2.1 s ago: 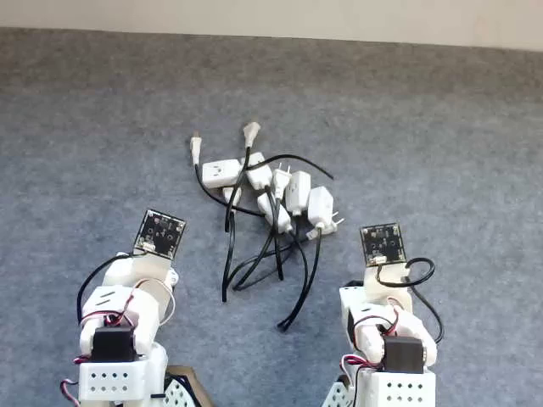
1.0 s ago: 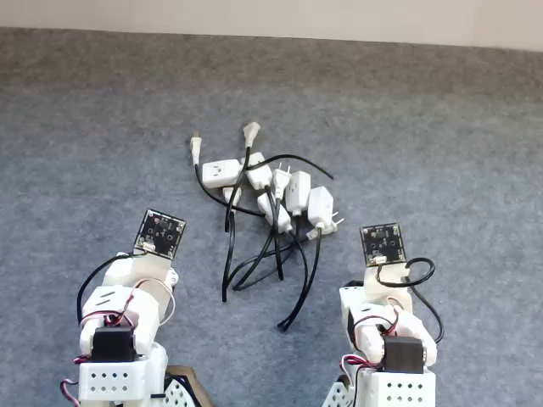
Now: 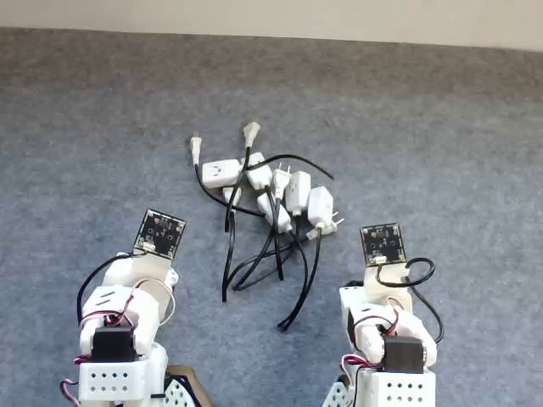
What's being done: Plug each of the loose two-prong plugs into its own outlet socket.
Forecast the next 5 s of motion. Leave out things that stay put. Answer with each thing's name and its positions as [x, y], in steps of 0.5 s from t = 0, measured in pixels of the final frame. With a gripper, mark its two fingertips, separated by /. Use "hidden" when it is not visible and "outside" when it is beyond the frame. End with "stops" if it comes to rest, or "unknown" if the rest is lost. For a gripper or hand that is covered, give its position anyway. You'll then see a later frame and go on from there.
left gripper: [146, 276]/[154, 278] [146, 276]/[154, 278] [146, 276]/[154, 278] [131, 276]/[139, 278] [122, 270]/[131, 272] [105, 261]/[115, 262] [115, 211]/[126, 214] [163, 169]/[175, 175] [220, 160]/[233, 170] [264, 179]/[281, 193] [283, 197]/[305, 212]
right gripper: [382, 283]/[373, 284] [382, 283]/[373, 284] [382, 283]/[373, 284] [382, 283]/[373, 284] [382, 279]/[373, 280] [381, 258]/[371, 260] [386, 240]/[376, 242] [388, 240]/[378, 240] [399, 242]/[389, 241] [408, 242]/[398, 240] [407, 241]/[397, 240]

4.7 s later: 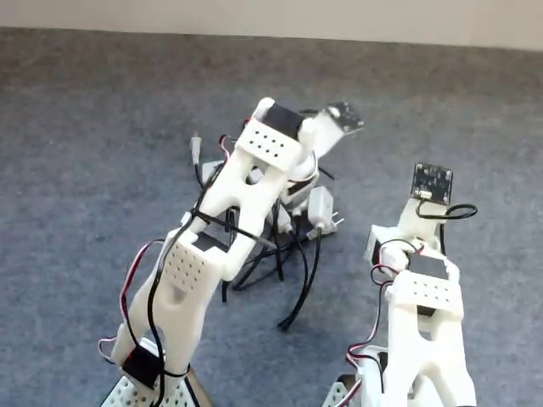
white outlet socket with black cord: [320, 208] [320, 209] [319, 211] [314, 213] hidden hidden [134, 276] [161, 262] [176, 273] [188, 279] [193, 279]
left gripper: [277, 192]/[296, 207] [288, 200]/[311, 215] [299, 209]/[325, 223] [301, 212]/[325, 225] [269, 181]/[287, 195] [184, 207]/[195, 229] [120, 266]/[126, 293] [147, 253]/[152, 278] [164, 262]/[167, 288] [177, 269]/[179, 294] [182, 269]/[185, 294]

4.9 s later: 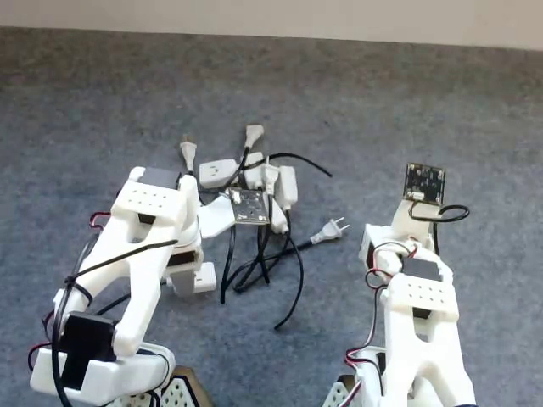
white outlet socket with black cord: [193, 279] [193, 279] [195, 282] [197, 286] [197, 286] [183, 257] [171, 235] [169, 234] [168, 233] [164, 227] [178, 276]
left gripper: [182, 270]/[185, 296] [177, 258]/[183, 281] [171, 241]/[179, 262] [158, 222]/[167, 243] [174, 253]/[181, 278] [169, 248]/[178, 272] [147, 217]/[162, 239] [156, 221]/[170, 249] [164, 227]/[175, 256] [158, 219]/[167, 242] [172, 267]/[176, 292]

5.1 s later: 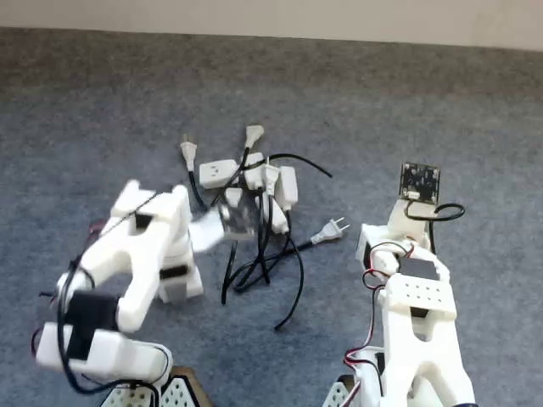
white two-prong plug with black cord: [328, 231] [328, 231] [328, 231] [328, 231] [329, 234] [331, 244] [331, 245] [331, 245] [334, 248] [335, 239] [335, 227]
left gripper: [174, 277]/[177, 303] [173, 278]/[177, 306] [151, 263]/[158, 281] [128, 248]/[139, 256] [110, 236]/[124, 236] stops
right gripper: [400, 241]/[389, 239] [397, 243]/[387, 242] [379, 240]/[365, 238] [361, 236]/[343, 234] [345, 236]/[325, 232] [338, 251]/[323, 236] [344, 252]/[331, 235] [342, 253]/[331, 235] [340, 254]/[333, 240] [341, 239]/[333, 240] [342, 221]/[334, 236]

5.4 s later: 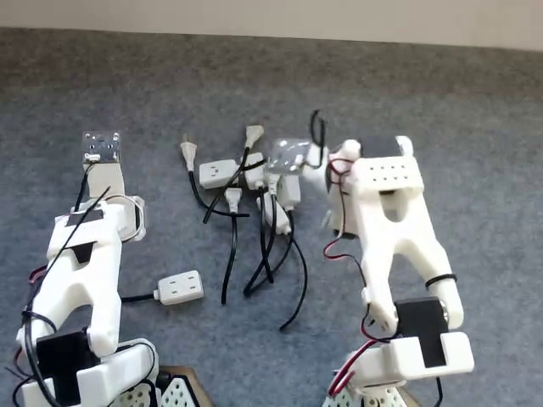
white two-prong plug with black cord: [335, 220] [325, 250] [322, 252] [321, 252] [318, 255] [311, 266] [308, 263] [303, 256] [297, 250] [293, 254] hidden
left gripper: [115, 239]/[128, 239] [115, 241]/[129, 241] [115, 241]/[129, 241] [115, 241]/[129, 241] [115, 241]/[129, 241] [115, 241]/[129, 241] [117, 241]/[131, 241] [120, 241]/[134, 241] [123, 242]/[137, 242] [125, 235]/[139, 236] [139, 206]/[153, 210]
right gripper: [344, 215]/[338, 231] [333, 246]/[326, 260] [333, 251]/[325, 266] [331, 251]/[323, 265] [327, 254]/[318, 268] [318, 265]/[307, 276] [316, 261]/[305, 273] [312, 254]/[300, 265] [307, 249]/[294, 258] [299, 248]/[287, 258] [278, 230]/[266, 239]

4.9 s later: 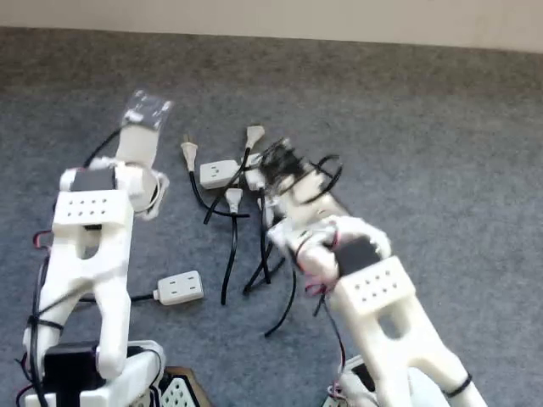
white two-prong plug with black cord: hidden [232, 240] [234, 236] [238, 235] [237, 234] [236, 234] [235, 233] [239, 237] [247, 238] [226, 240] [202, 248]
left gripper: [134, 209]/[148, 212] [159, 194]/[172, 201] [166, 202]/[183, 210] [176, 212]/[197, 220] [174, 210]/[205, 217] [173, 207]/[214, 214] [172, 205]/[222, 210] [176, 212]/[227, 219] [90, 201]/[136, 195] outside outside
right gripper: [288, 227]/[276, 237] [241, 237]/[232, 248] [243, 234]/[232, 245] [246, 232]/[235, 243] [245, 231]/[234, 243] [244, 231]/[233, 242] [243, 230]/[232, 241] [247, 233]/[236, 243] [254, 233]/[243, 243] [232, 238]/[220, 247] [206, 248]/[192, 255]

